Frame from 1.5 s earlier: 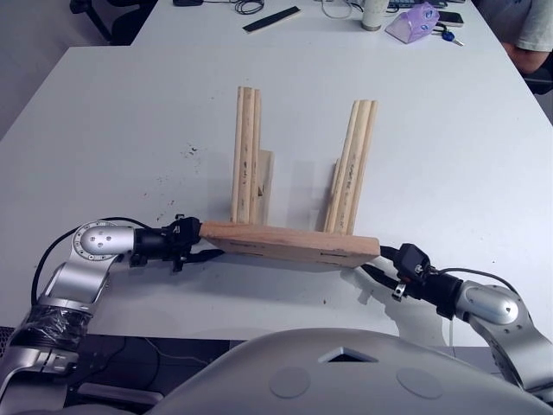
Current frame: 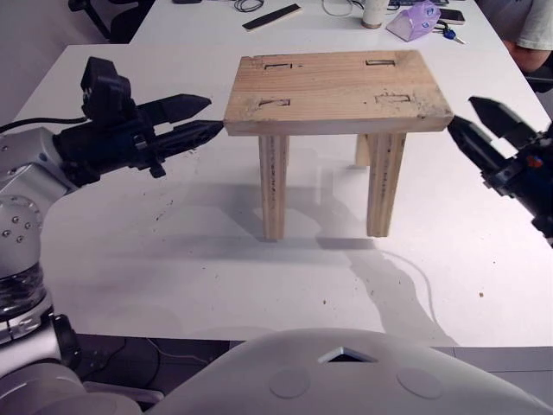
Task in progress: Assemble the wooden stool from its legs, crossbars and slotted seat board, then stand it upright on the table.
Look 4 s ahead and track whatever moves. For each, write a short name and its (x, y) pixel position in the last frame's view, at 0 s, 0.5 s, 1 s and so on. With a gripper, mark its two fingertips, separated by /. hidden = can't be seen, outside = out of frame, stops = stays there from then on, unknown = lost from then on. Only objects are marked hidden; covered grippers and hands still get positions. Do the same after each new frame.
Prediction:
wooden stool: (334, 130) (317, 132) (308, 129) (308, 129) (308, 129) (308, 129) (305, 129) (296, 128) (289, 128)
left gripper: (224, 124)/(212, 101) (246, 155)/(228, 137) (211, 156)/(193, 146) (221, 164)/(197, 160) (228, 154)/(203, 151) (236, 147)/(210, 145) (236, 142)/(210, 139) (229, 142)/(202, 138) (223, 141)/(196, 137)
right gripper: (446, 116)/(469, 98) (384, 173)/(400, 158) (416, 162)/(437, 156) (400, 162)/(427, 160) (396, 159)/(423, 157) (386, 147)/(411, 145) (372, 132)/(397, 129) (363, 111)/(388, 106) (356, 93)/(380, 88)

